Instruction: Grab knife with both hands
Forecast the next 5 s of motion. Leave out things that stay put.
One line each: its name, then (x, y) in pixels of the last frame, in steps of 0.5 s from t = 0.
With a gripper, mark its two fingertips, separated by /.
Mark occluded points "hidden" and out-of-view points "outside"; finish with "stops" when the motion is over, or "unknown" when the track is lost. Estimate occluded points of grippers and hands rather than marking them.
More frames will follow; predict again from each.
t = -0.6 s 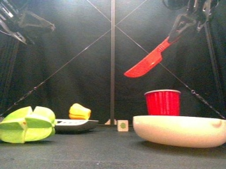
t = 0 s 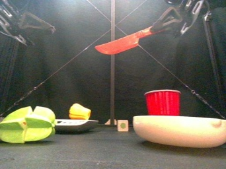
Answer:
red plastic knife: (126, 42) (116, 52) (106, 62) (107, 63) (109, 68) (110, 70) (110, 69) (110, 69) (109, 68) (105, 67) (101, 66)
robot's left gripper: (53, 32)/(49, 25) (60, 43)/(57, 33) (69, 61)/(70, 56) (67, 76)/(72, 73) (74, 75)/(81, 71) (82, 61)/(88, 56) (83, 38)/(86, 29) (85, 54)/(85, 45) (78, 62)/(75, 55) (78, 64)/(72, 57) (79, 71)/(74, 64)
robot's right gripper: (149, 32)/(148, 33) (135, 44)/(135, 45) (130, 52)/(130, 53) (130, 53)/(130, 54) (132, 58)/(132, 59) (132, 59)/(132, 60) (131, 58)/(132, 59) (131, 58)/(132, 59) (131, 54)/(131, 55) (124, 55)/(124, 56) (122, 54)/(122, 55)

